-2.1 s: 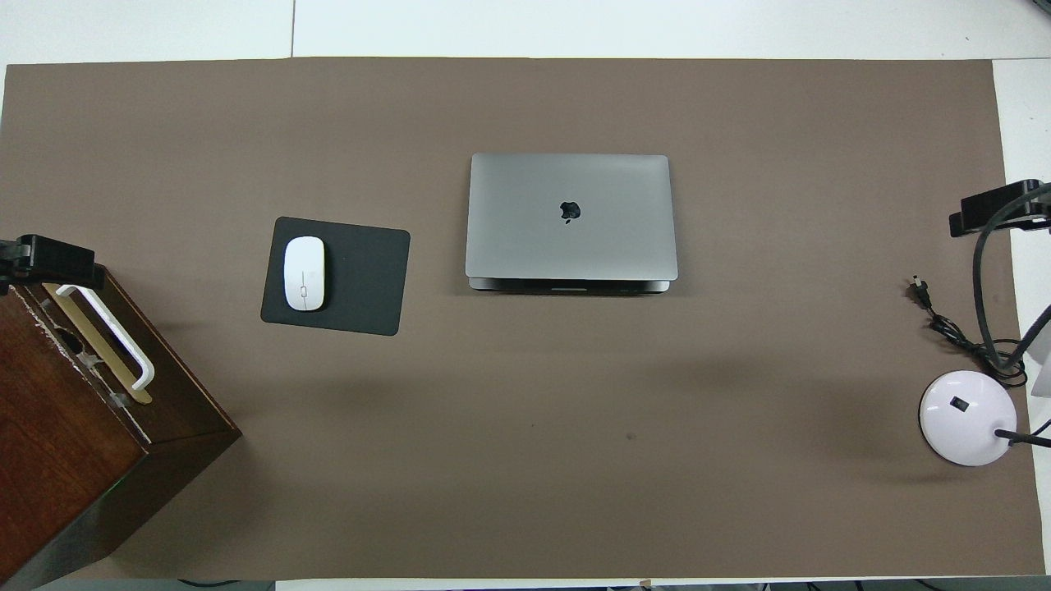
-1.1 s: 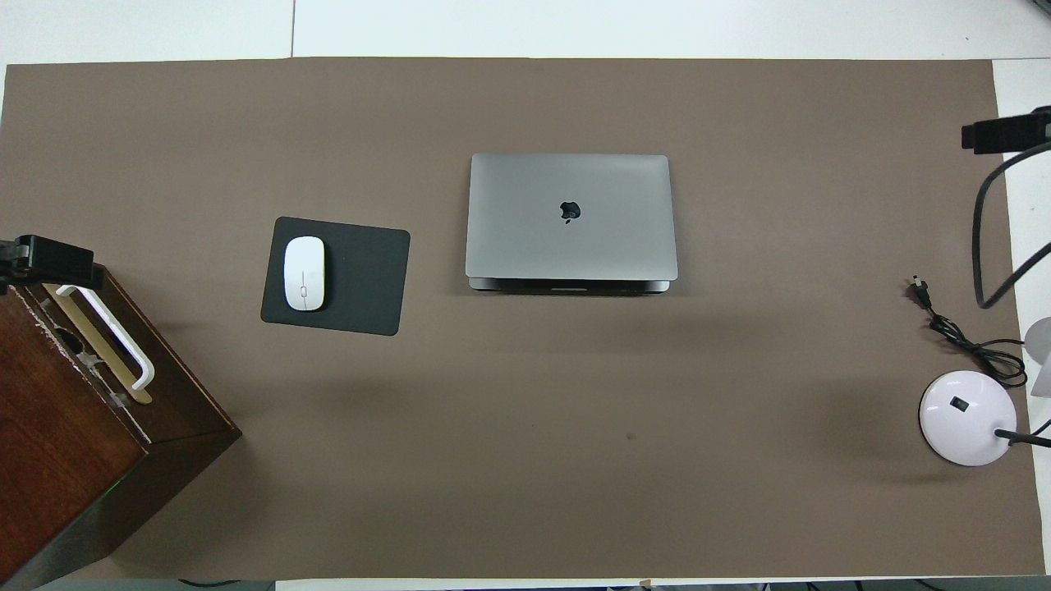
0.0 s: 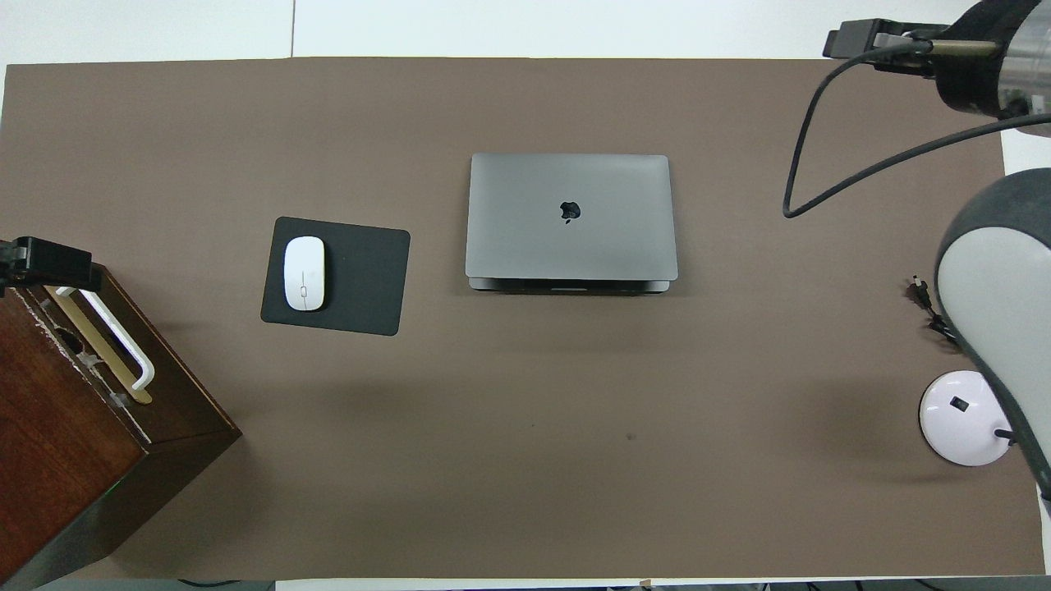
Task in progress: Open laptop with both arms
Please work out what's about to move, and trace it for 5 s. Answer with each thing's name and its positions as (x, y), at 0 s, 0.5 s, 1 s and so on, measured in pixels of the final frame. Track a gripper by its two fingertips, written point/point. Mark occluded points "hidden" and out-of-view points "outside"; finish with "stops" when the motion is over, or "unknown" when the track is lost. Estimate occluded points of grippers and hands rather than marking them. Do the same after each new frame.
robot's left gripper: (89, 279)/outside (76, 270)/(29, 275) (59, 243)/(58, 243) (84, 192)/(83, 193) (240, 239)/(240, 239) (348, 305)/(347, 305) (427, 319)/(427, 319) (458, 328)/(458, 328) (474, 314)/(473, 314) (482, 296)/(481, 296) (473, 280)/(472, 279)
robot's right gripper: (881, 50)/(832, 42) (827, 58)/(756, 20) (714, 79)/(662, 16) (629, 116)/(590, 50) (557, 203)/(527, 138) (586, 272)/(562, 213) (594, 297)/(571, 241) (592, 298)/(570, 244) (591, 294)/(571, 241) (588, 281)/(571, 230) (583, 284)/(569, 236)

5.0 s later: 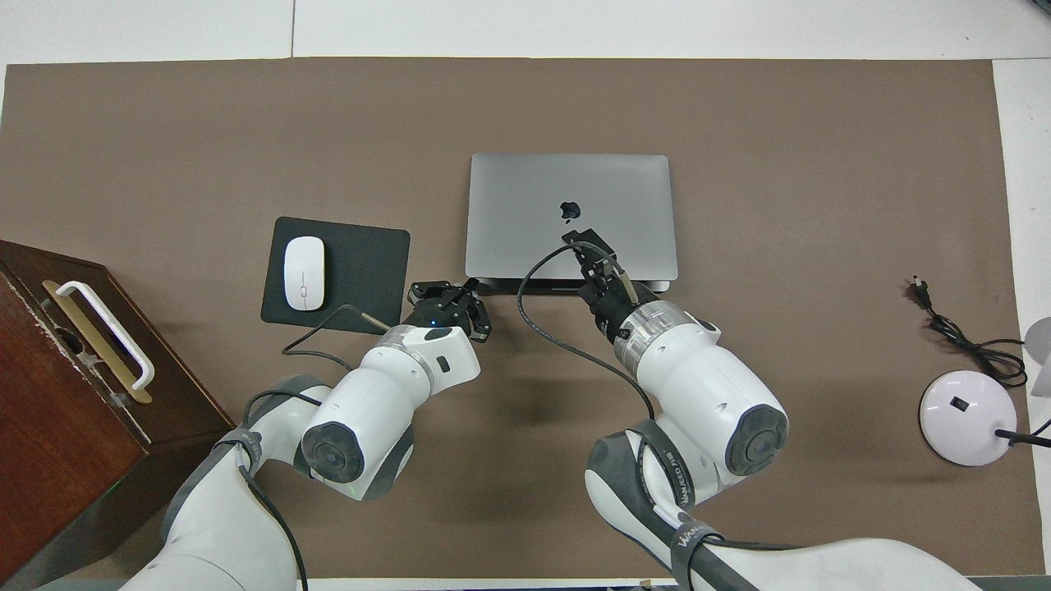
robot's right gripper: (583, 284)/(568, 236) (573, 294)/(557, 247) (577, 303)/(560, 256) (578, 307)/(562, 260) (578, 307)/(562, 261) (578, 308)/(562, 261) (578, 297)/(562, 250) (577, 304)/(561, 258) (579, 303)/(563, 257) (577, 290)/(561, 244) (579, 274)/(563, 227)

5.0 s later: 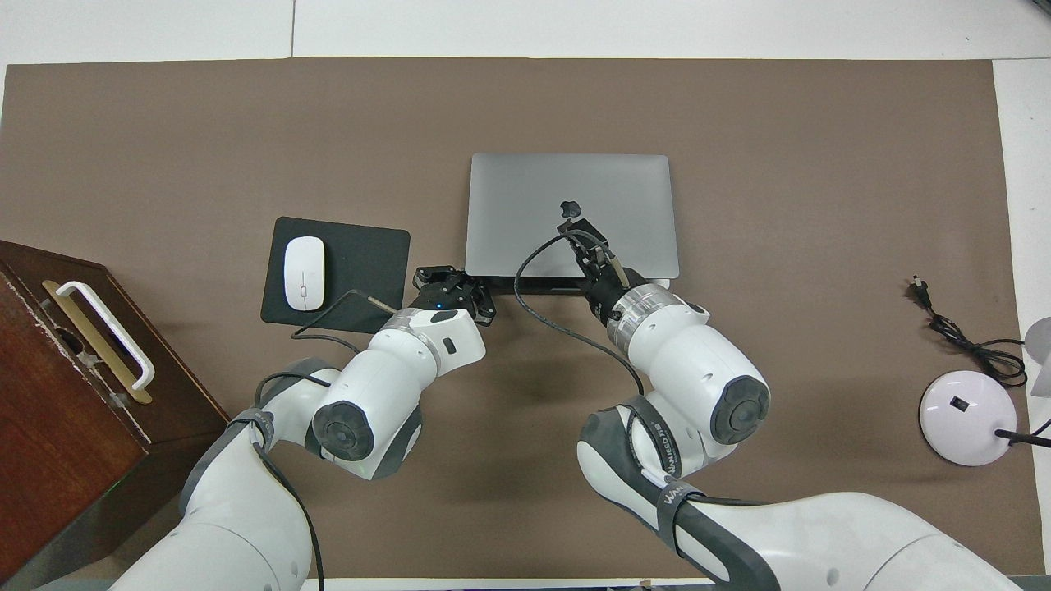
silver laptop: (571, 222) (573, 222) (573, 222) (573, 221) (573, 215) (573, 206) stops
robot's left gripper: (477, 265)/(477, 264) (477, 264)/(477, 264) (478, 264)/(478, 264) (478, 264)/(478, 264) (478, 264)/(478, 264) (478, 264)/(478, 264) (478, 264)/(478, 264) (478, 264)/(478, 264) (478, 264)/(478, 264) (479, 261)/(479, 261) (464, 241)/(463, 240)
robot's right gripper: (579, 273)/(563, 226) (575, 261)/(560, 212) (568, 226)/(552, 173) (561, 196)/(544, 137) (573, 159)/(554, 92) (594, 125)/(572, 53) (598, 100)/(577, 25) (600, 91)/(580, 16) (600, 97)/(579, 23) (617, 111)/(586, 39) (700, 108)/(652, 41)

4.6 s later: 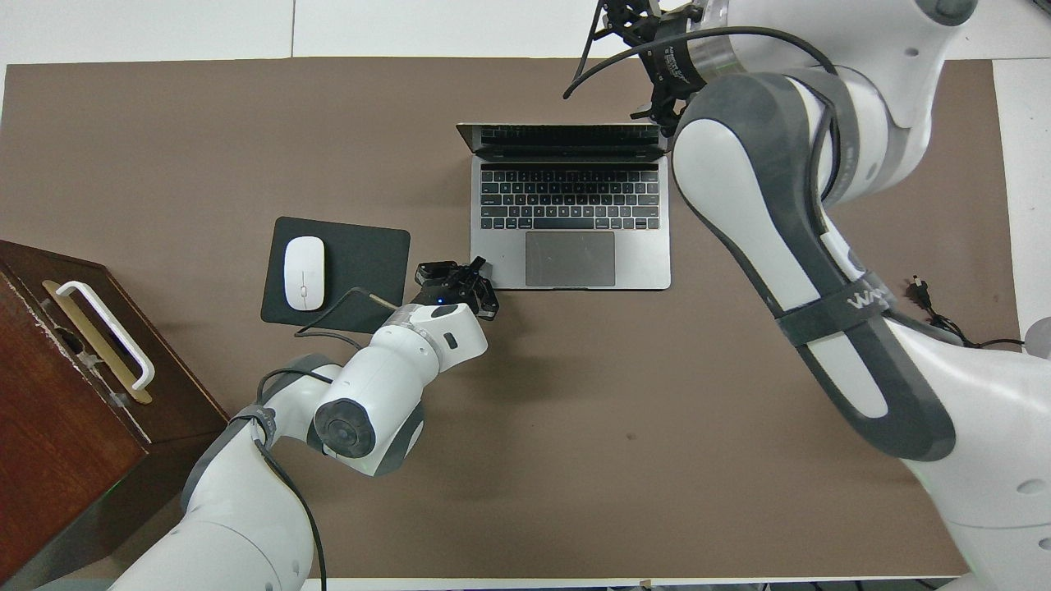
robot's left gripper: (480, 259)/(479, 259) (458, 233)/(457, 233) (426, 218)/(425, 218) (352, 229)/(346, 228) (263, 251)/(196, 243) (163, 260)/(79, 261) (65, 264)/outside (65, 256)/outside (73, 247)/outside (95, 251)/(4, 258) (95, 251)/(3, 258)
robot's right gripper: (632, 109)/(599, 37) (730, 106)/(676, 42) (869, 102)/(784, 68) (1036, 131)/(939, 131) (1008, 216)/(917, 209) (1019, 218)/(927, 209) (1010, 222)/(919, 214) (1012, 221)/(921, 214) (1011, 225)/(922, 217) (1016, 229)/(928, 221) (1031, 231)/(939, 225)

